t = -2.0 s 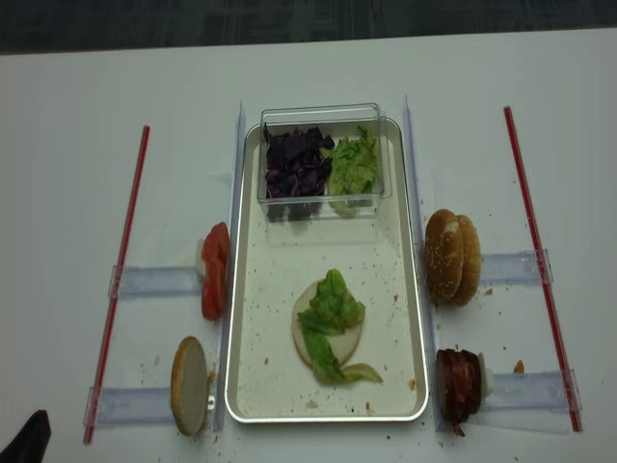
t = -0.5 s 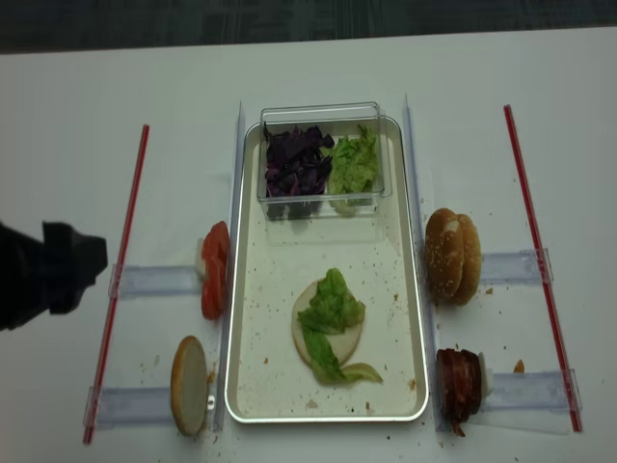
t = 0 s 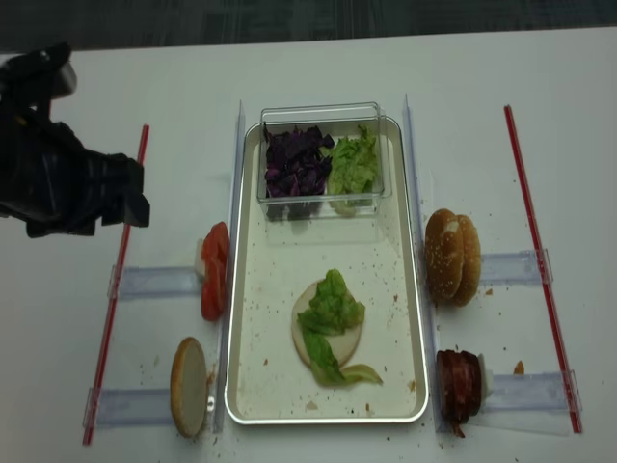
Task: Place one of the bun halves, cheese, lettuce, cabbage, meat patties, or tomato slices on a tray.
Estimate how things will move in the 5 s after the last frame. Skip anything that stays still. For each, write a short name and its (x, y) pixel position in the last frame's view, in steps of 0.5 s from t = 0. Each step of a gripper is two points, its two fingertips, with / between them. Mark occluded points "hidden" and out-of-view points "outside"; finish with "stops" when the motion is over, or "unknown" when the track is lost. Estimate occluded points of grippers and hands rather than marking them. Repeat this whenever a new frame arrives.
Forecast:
black robot gripper: (93, 232)/(147, 225) (112, 250)/(162, 244) (123, 251)/(173, 250) (148, 245)/(197, 248) (169, 241)/(218, 245) (182, 252)/(229, 257) (196, 263)/(240, 269) (202, 259)/(243, 264) (209, 261)/(246, 266) stops

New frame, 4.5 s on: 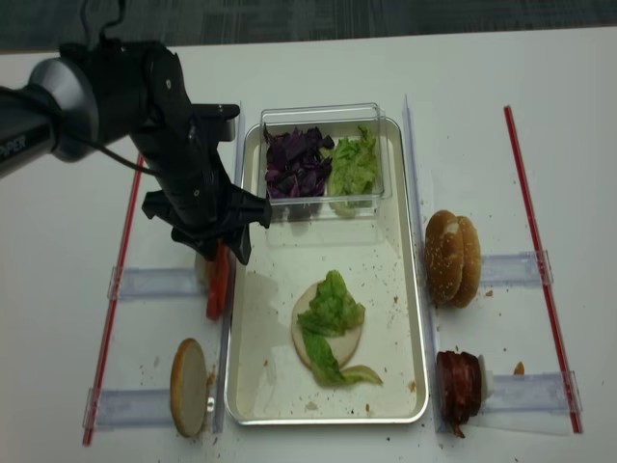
red tomato slice: (222, 267) (221, 267) (220, 267) (220, 266) (219, 266) (217, 266) (217, 257) (216, 245) (217, 237) (230, 249) (275, 240)
black robot gripper: (212, 260)/(245, 264) (212, 259)/(244, 263) (213, 257)/(243, 261) (213, 256)/(242, 260) (214, 257)/(234, 260) (215, 258)/(226, 260) (214, 250)/(222, 252) (213, 238)/(220, 240) (214, 230)/(221, 232) (231, 244)/(237, 243) (273, 237)/(278, 233)

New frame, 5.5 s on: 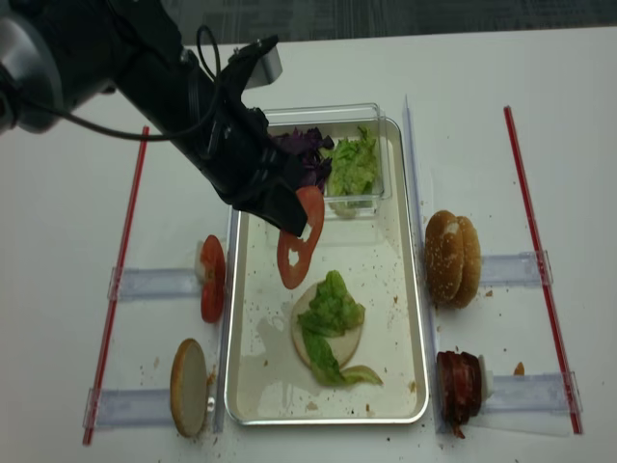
red tomato slice: (300, 237) (318, 268) (332, 298) (335, 323) (332, 312) (331, 317) (329, 319) (327, 319) (325, 320) stops
black robot gripper: (297, 236)/(303, 232) (313, 265)/(320, 261) (326, 294)/(333, 290) (331, 317)/(338, 313) (327, 307)/(334, 303) (324, 312)/(331, 308) (320, 313)/(328, 305) (316, 311)/(325, 300) (311, 310)/(323, 295) (307, 310)/(326, 289) (291, 287)/(317, 267)

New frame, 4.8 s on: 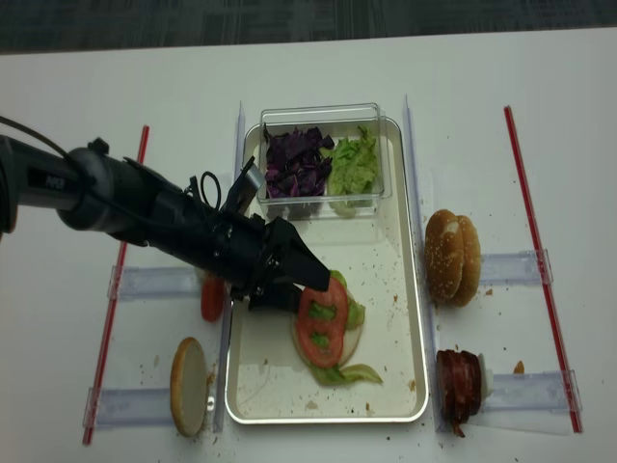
black robot gripper: (305, 311)/(328, 287) (277, 260)/(306, 247) (249, 210)/(285, 207) (222, 160)/(263, 167) (176, 155)/(223, 169) (141, 149)/(191, 165) (91, 147)/(143, 156) (103, 162)/(153, 166) (94, 172)/(146, 176) (77, 201)/(132, 206) (58, 296)/(107, 287)

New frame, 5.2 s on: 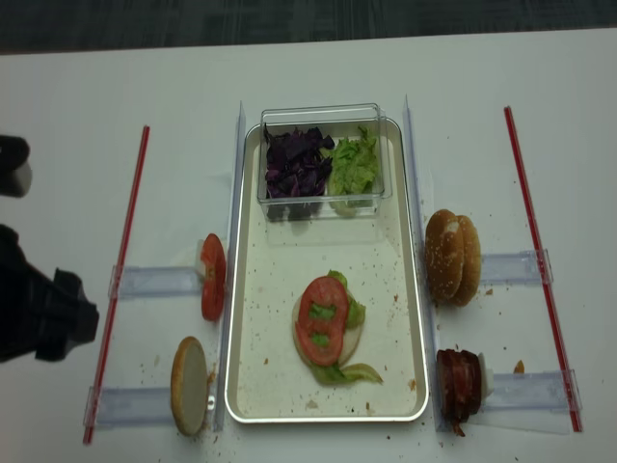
black robot gripper: (53, 353)/(94, 331) (10, 383)/(81, 397) (56, 412)/(72, 415) (56, 414)/(63, 415) (50, 412)/(57, 413) (49, 415)/(56, 416) (49, 415)/(56, 416) (49, 415)/(56, 416) (48, 414)/(55, 415) stops

